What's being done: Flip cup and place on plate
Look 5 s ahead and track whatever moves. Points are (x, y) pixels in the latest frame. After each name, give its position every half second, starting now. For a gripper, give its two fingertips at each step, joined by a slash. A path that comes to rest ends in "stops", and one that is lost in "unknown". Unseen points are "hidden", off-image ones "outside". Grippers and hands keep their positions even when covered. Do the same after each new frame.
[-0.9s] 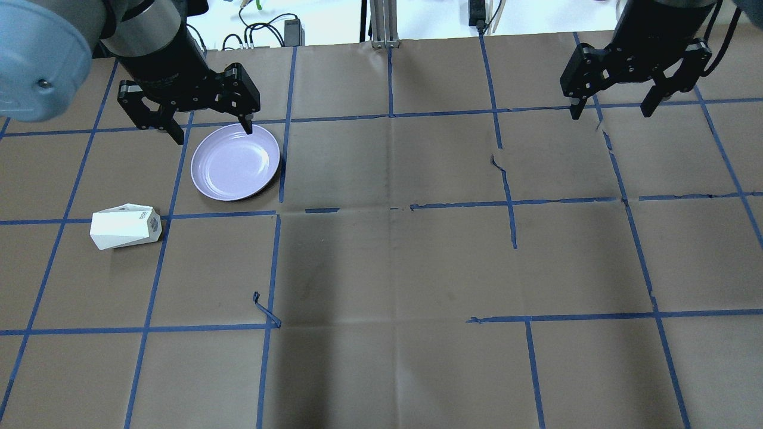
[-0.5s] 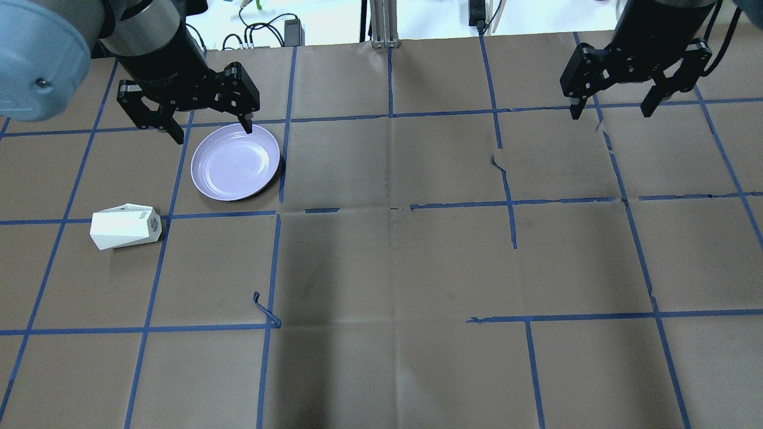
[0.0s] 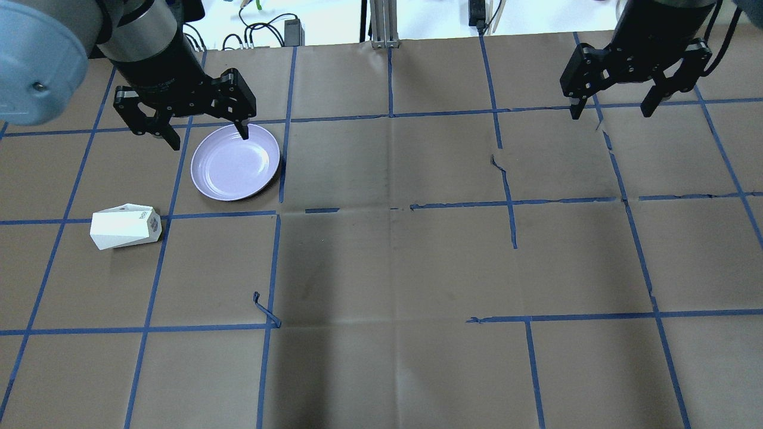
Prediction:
white faceted cup: (125, 226) (125, 226) (125, 226) (125, 226) (125, 226) (125, 226) (125, 226) (125, 226) (125, 226) (122, 225) (101, 214)
robot's left gripper: (180, 143)/(243, 133) (115, 134)/(174, 124) outside/(45, 127) outside outside (45, 195)/(42, 175) (87, 212)/(72, 196) (106, 224)/(87, 207) (111, 224)/(92, 207) (111, 220)/(103, 213) (99, 211)/(98, 210)

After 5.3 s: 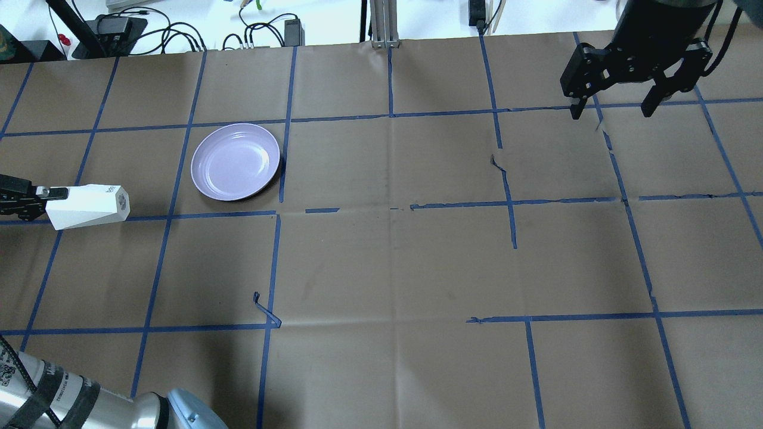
white faceted cup: (87, 206) (48, 184) (66, 146) (127, 124) (188, 110) (200, 135) (208, 147) (215, 153) (222, 159) stops
robot's left gripper: (69, 194)/(68, 193) (28, 166)/(27, 165) (50, 127)/(50, 125) (135, 95)/(136, 94) (207, 95)/(209, 95) (223, 122)/(225, 122) (224, 146)/(226, 146) (230, 153)/(232, 153) (212, 142)/(240, 141) (199, 130)/(248, 127) (210, 141)/(266, 137)

